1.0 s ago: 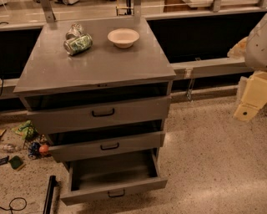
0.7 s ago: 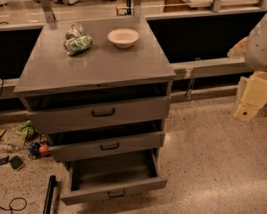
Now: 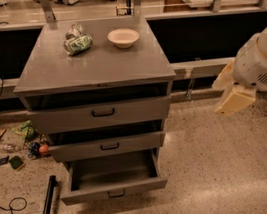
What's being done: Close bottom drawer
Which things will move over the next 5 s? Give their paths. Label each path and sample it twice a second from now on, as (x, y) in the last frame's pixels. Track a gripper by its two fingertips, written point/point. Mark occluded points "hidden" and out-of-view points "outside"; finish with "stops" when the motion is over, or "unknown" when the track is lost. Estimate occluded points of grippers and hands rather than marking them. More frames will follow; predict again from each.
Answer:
robot gripper with yellow fingers: (213, 87)/(216, 112) (196, 117)/(196, 126) (183, 129)/(184, 136) (176, 134)/(177, 140) (157, 148)/(158, 152) (145, 157)/(146, 162) (143, 161)/(144, 165) (134, 166)/(135, 170) (124, 174)/(126, 177) (125, 181)/(126, 184) (127, 185)/(128, 188)

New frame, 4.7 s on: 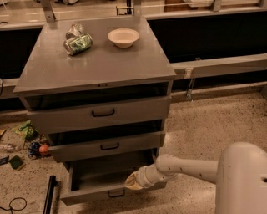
grey drawer with black handle: (113, 177) (113, 177) (113, 177) (113, 177) (113, 176) (113, 174) (112, 171) (112, 168) (112, 164) (111, 163) (111, 162)
robot gripper with yellow fingers: (125, 183)/(126, 186) (128, 186)/(129, 189) (130, 188)/(131, 191) (132, 190)/(133, 193) (131, 189)/(132, 193) (130, 187)/(132, 191) (130, 184)/(131, 188) (130, 181)/(131, 184) (133, 175)/(134, 178) (135, 170)/(136, 173) (137, 168)/(138, 172)

